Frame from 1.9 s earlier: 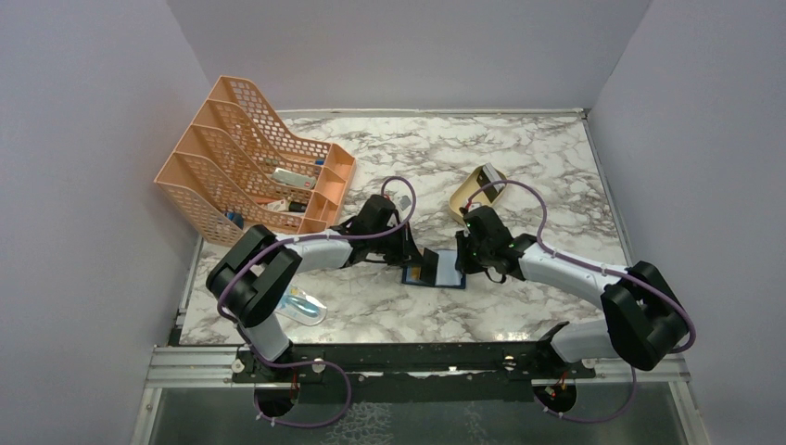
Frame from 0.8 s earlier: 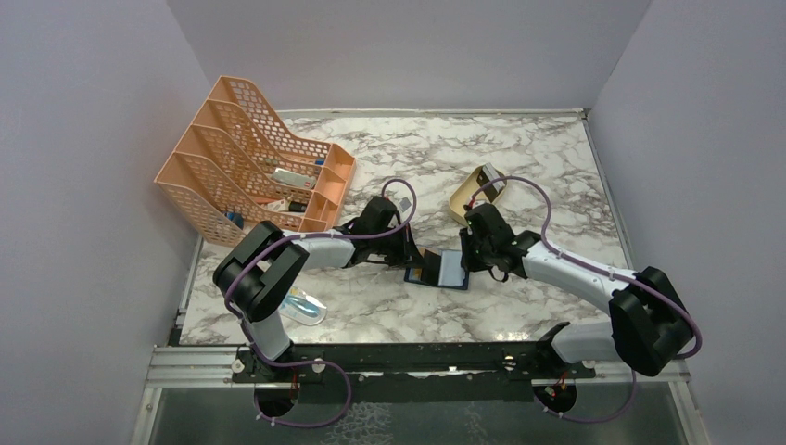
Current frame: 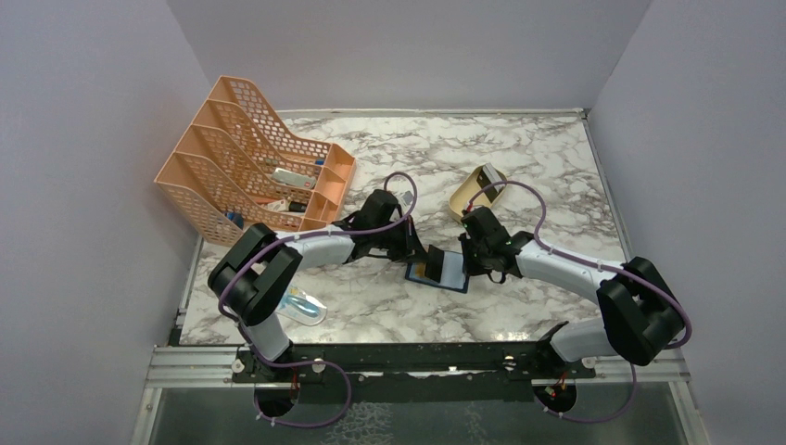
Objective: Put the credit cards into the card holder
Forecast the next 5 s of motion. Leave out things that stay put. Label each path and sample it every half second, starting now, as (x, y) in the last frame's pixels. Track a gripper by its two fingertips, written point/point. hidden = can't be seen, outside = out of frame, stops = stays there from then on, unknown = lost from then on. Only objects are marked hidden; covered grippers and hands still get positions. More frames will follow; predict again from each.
black credit card: (434, 263) (434, 269) (435, 268) (435, 267) (436, 266) (439, 267) (443, 269) (445, 269) (446, 270) stops
robot's left gripper: (430, 259)/(430, 259) (428, 265)/(428, 265) (429, 263)/(429, 263) (430, 262)/(430, 262) (431, 262)/(431, 262) (432, 263)/(433, 263) (436, 267)/(438, 267) (434, 266)/(442, 265) (436, 267)/(442, 266) (443, 269)/(449, 269) (439, 265)/(449, 265)

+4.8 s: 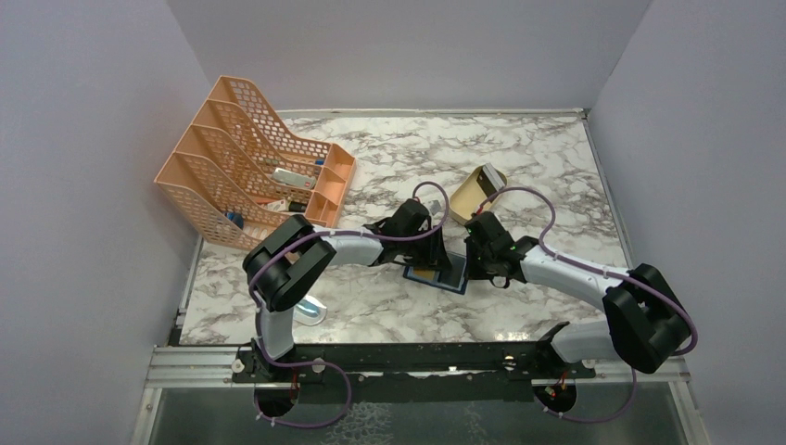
robot's left gripper: (442, 266)/(450, 266) (432, 261)/(444, 260) (405, 248)/(417, 248) (402, 245)/(413, 244) (418, 241)/(429, 240) (421, 252)/(431, 250) (415, 252)/(427, 252) (414, 255)/(425, 255) (420, 257)/(430, 255) (428, 253)/(437, 250) (434, 255)/(443, 253)
robot's right gripper: (466, 273)/(470, 273) (460, 258)/(467, 258) (444, 257)/(452, 257) (433, 262)/(438, 262) (437, 262)/(441, 262) stops

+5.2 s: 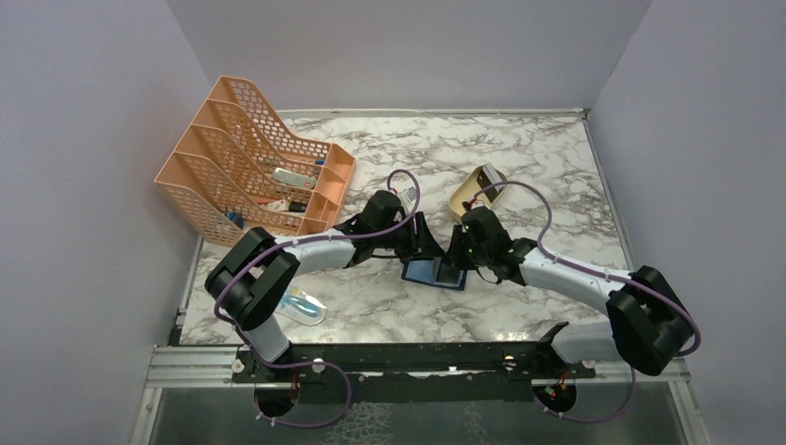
black credit card: (488, 184) (488, 184) hidden hidden hidden hidden hidden hidden hidden (464, 211) (461, 221)
robot's left gripper: (434, 256)/(444, 253) (440, 264)/(449, 262) (432, 264)/(443, 263) (413, 255)/(426, 255) (393, 254)/(406, 254) (393, 256)/(406, 256) (394, 260)/(407, 260) (396, 261)/(407, 261) (396, 268)/(404, 268) (401, 274)/(408, 273) (412, 274)/(419, 273)
robot's right gripper: (445, 259)/(449, 259) (465, 244)/(471, 245) (470, 219)/(482, 219) (472, 182)/(492, 179) (476, 174)/(495, 168) (486, 182)/(501, 175) (491, 179)/(499, 175) (493, 176)/(496, 174) (489, 175)/(490, 175) (479, 190)/(481, 190) (462, 225)/(463, 225)

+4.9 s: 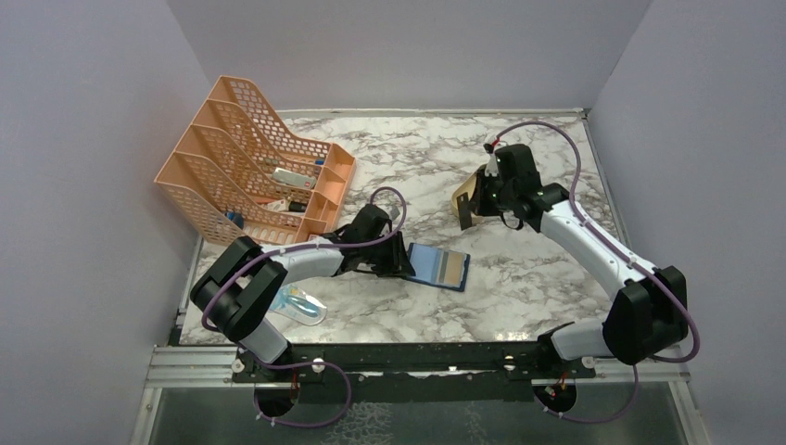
black credit card: (464, 211) (454, 246) (447, 266) (445, 267) (443, 266) stops
robot's right gripper: (468, 207)/(469, 207) (454, 248)/(456, 248) (454, 262)/(455, 262) (452, 265)/(453, 266) (451, 262)/(452, 263) (450, 261)/(451, 261) (450, 258)/(450, 258) (447, 257)/(448, 257) (446, 255)/(454, 257) (450, 255)/(460, 257) (448, 253)/(460, 256)

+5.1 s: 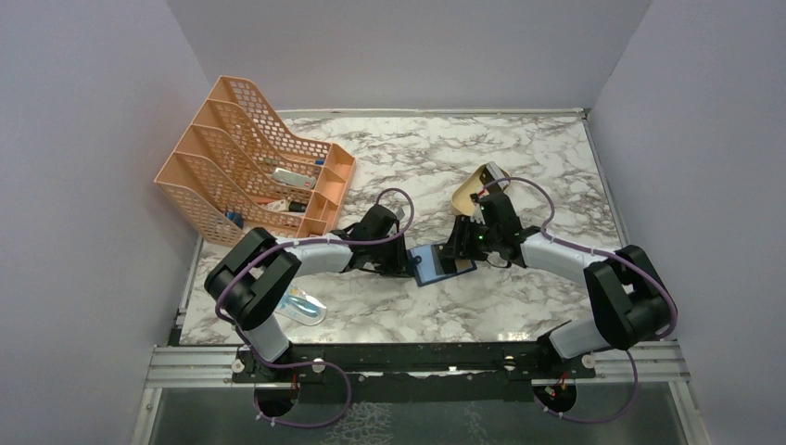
black credit card: (443, 259) (438, 260) (437, 260) (437, 259) (430, 261) stops
robot's left gripper: (410, 274)/(413, 274) (410, 274)/(413, 274) (408, 271)/(411, 271) (406, 269)/(410, 269) (407, 269)/(410, 269) (406, 268)/(409, 268) (406, 268)/(409, 268) (406, 268)/(410, 267) (403, 266)/(412, 265) (388, 257)/(415, 257) (378, 255)/(409, 259)
robot's right gripper: (441, 253)/(454, 255) (430, 259)/(441, 260) (434, 256)/(447, 256) (434, 251)/(449, 252) (422, 255)/(435, 257) (422, 257)/(435, 259) (427, 257)/(441, 258) (423, 257)/(436, 259) (425, 246)/(438, 245) (447, 192)/(463, 188) (486, 174)/(499, 168)

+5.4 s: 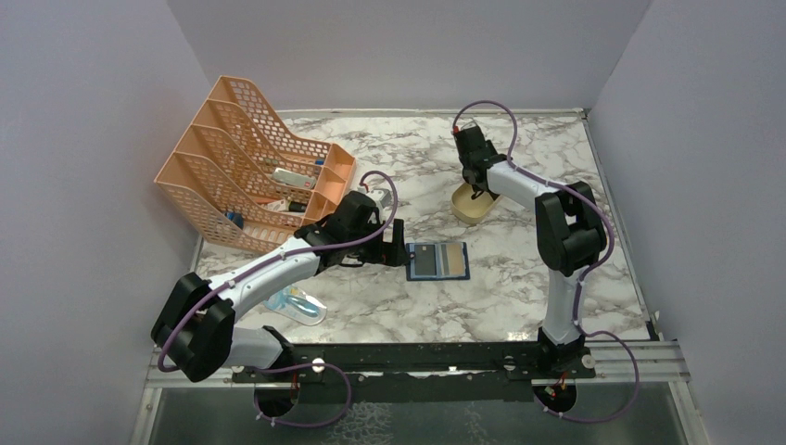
black credit card: hidden hidden hidden hidden hidden (473, 183) (444, 212) (433, 231) stops
robot's left gripper: (377, 253)/(407, 258) (376, 252)/(406, 258) (375, 252)/(406, 257) (375, 252)/(406, 257) (379, 254)/(408, 257) (392, 252)/(417, 252) (414, 238)/(428, 233) (422, 227)/(429, 224) (418, 230)/(430, 225) (422, 229)/(429, 226) (427, 226)/(427, 226)
robot's right gripper: (490, 177)/(503, 171) (495, 177)/(505, 172) (497, 175)/(503, 172) (496, 173)/(498, 172) (493, 167)/(494, 166) (472, 185)/(473, 185) (448, 214)/(448, 214) (442, 233)/(443, 233) stops

